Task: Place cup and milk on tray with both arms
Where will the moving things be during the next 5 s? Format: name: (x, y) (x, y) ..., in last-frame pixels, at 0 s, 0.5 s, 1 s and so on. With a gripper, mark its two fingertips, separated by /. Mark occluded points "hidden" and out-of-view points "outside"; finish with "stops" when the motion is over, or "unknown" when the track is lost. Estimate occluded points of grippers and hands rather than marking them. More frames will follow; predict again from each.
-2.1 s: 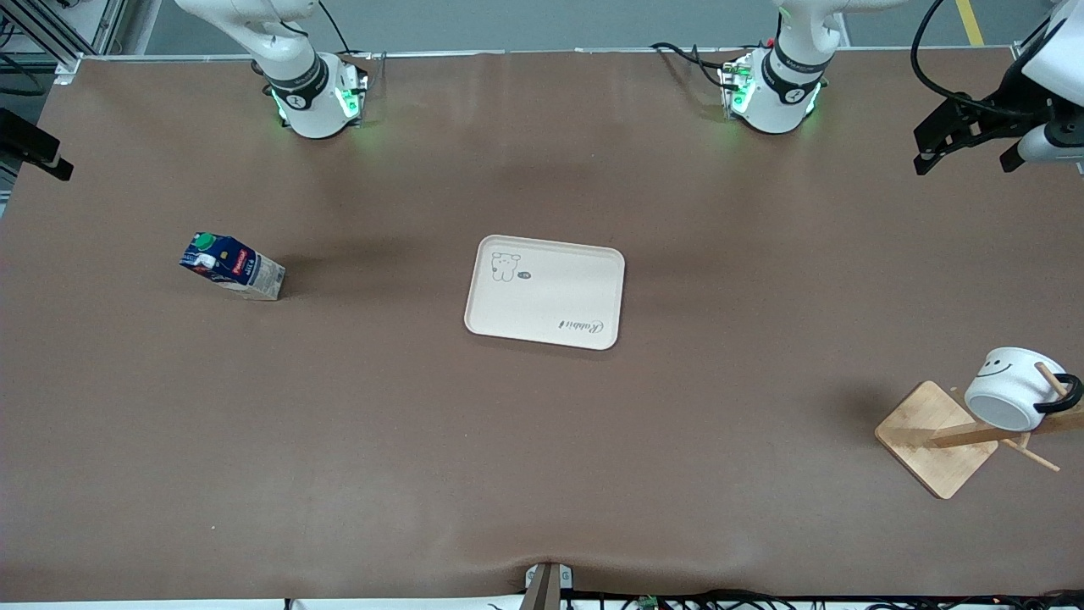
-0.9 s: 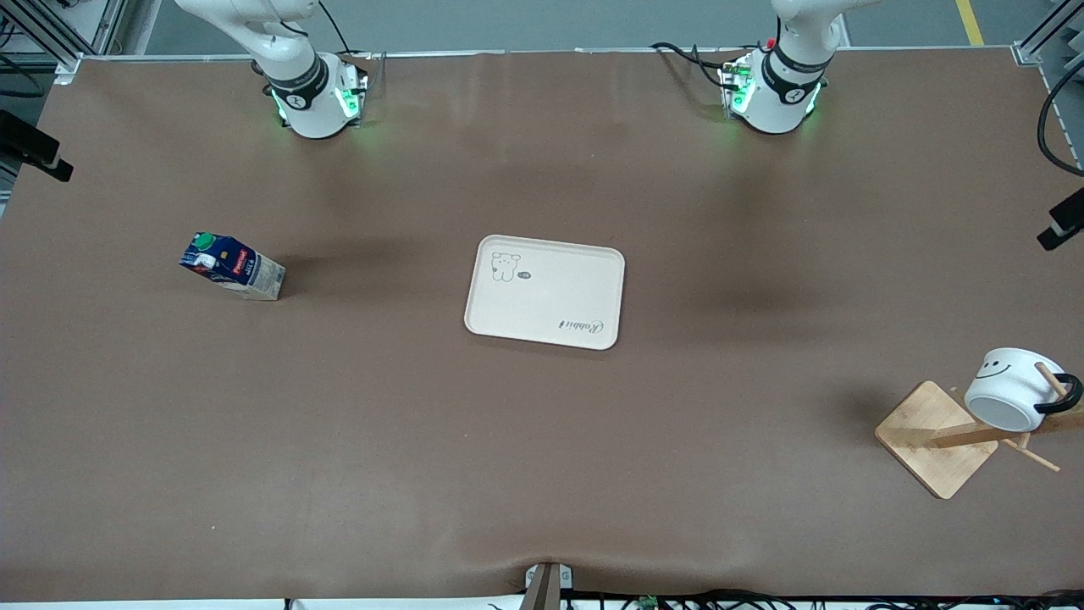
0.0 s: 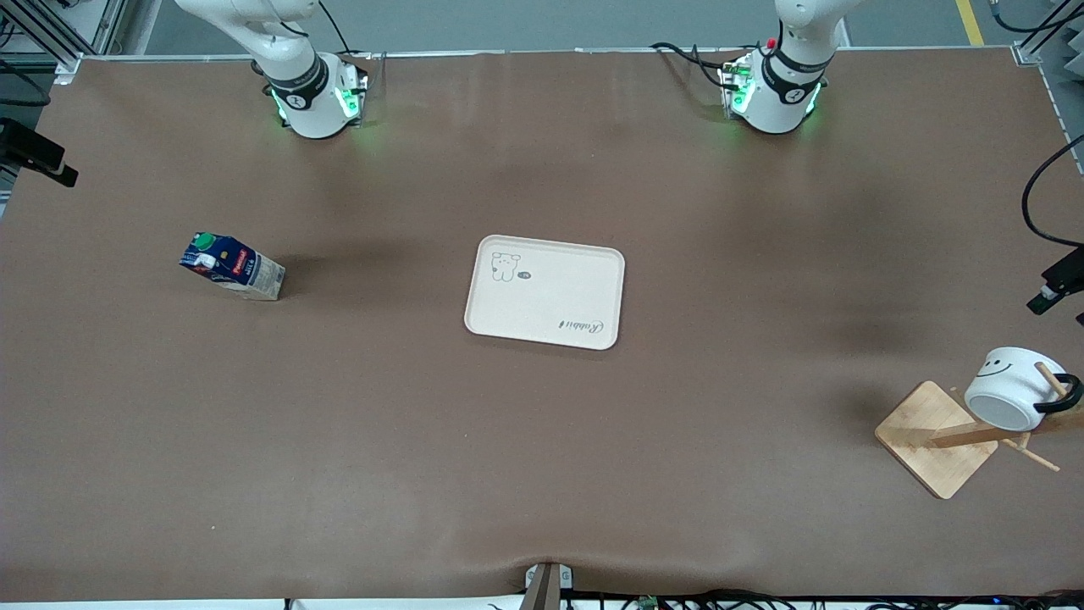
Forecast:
white smiley mug: (1018, 388) (1018, 388) (1018, 389) (1018, 390) (1017, 391) (995, 382) (933, 355) (872, 329) (795, 311) (690, 313) (644, 296)
robot's left gripper: (1038, 309)/outside (1016, 339)/(1055, 355) (1004, 355)/(1031, 368) (999, 368)/(1010, 374) (996, 373)/(999, 375) (990, 363)/(993, 365) (956, 317)/(958, 319) (873, 288)/(877, 289) (774, 292)/(778, 292) (658, 295)/(662, 295) (589, 271)/(593, 271)
robot's right gripper: outside/(65, 168) outside/(67, 170) outside/(65, 170) outside/(66, 173) outside/(70, 178) (13, 190)/(83, 196) (19, 196)/(88, 203) (40, 213)/(105, 219) (79, 229)/(137, 235) (89, 235)/(144, 243) (93, 252)/(146, 260)

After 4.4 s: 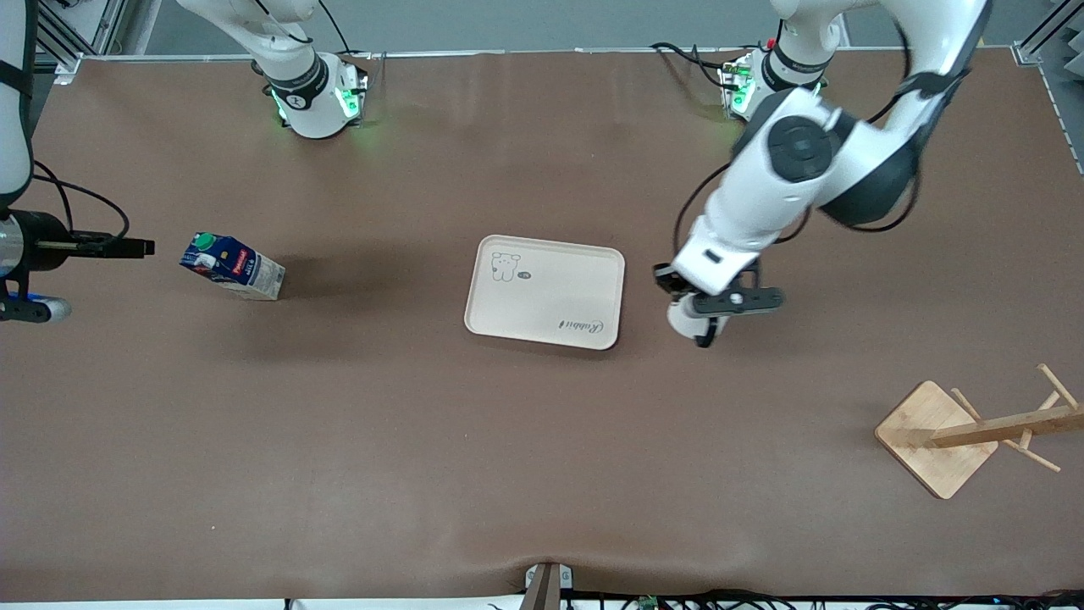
white smiley mug: (696, 315) (651, 298) (606, 281) (597, 274) (596, 271) (596, 271) hidden (596, 271) stops
blue milk carton: (235, 268) (235, 268) (235, 268) (235, 268) (235, 268) (235, 268) (236, 266) (249, 255) (273, 242) (369, 239) (456, 262)
robot's left gripper: (675, 295)/(679, 295) (591, 275)/(595, 275) (581, 265)/(585, 265) (580, 266)/(583, 266) (570, 261)/(576, 261) (558, 272)/(588, 269) (589, 312)/(639, 298) (725, 326)/(783, 306) (866, 308)/(936, 293) (934, 249)/(1011, 241) (949, 201)/(1026, 194)
robot's right gripper: (87, 234)/(142, 241) (91, 245)/(145, 253) (124, 276)/(173, 284) (132, 272)/(181, 279) (145, 263)/(193, 269) (177, 239)/(223, 244) (186, 254)/(232, 259) (197, 236)/(231, 239) (224, 230)/(256, 233) (334, 220)/(371, 224) (428, 246)/(463, 254)

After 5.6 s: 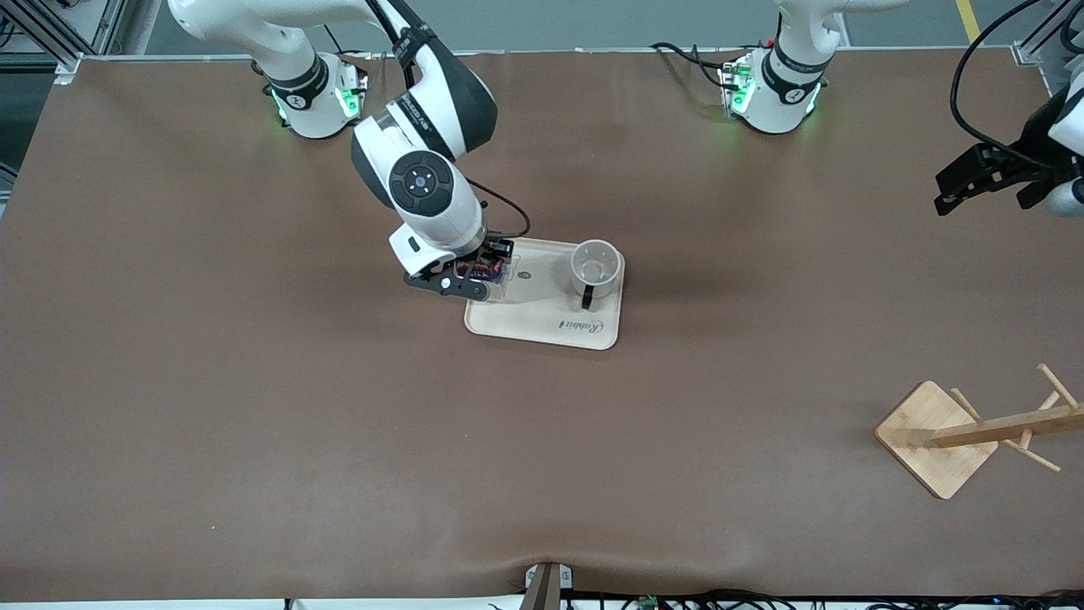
robot's left gripper: (942, 208)/(1017, 202) (914, 209)/(990, 206) (908, 203)/(985, 202) (909, 199)/(987, 200) (906, 214)/(982, 213) (906, 215)/(982, 214) (903, 213)/(980, 213) (903, 204)/(981, 205) (896, 204)/(972, 204) (882, 206)/(957, 206) (876, 206)/(951, 205)
robot's right gripper: (459, 254)/(492, 261) (469, 252)/(502, 258) (473, 258)/(514, 265) (468, 258)/(516, 267) (458, 232)/(509, 242) (440, 221)/(498, 228) (412, 237)/(472, 244) (376, 229)/(440, 238) (222, 205)/(292, 211) (47, 213)/(126, 211) outside/(75, 214)

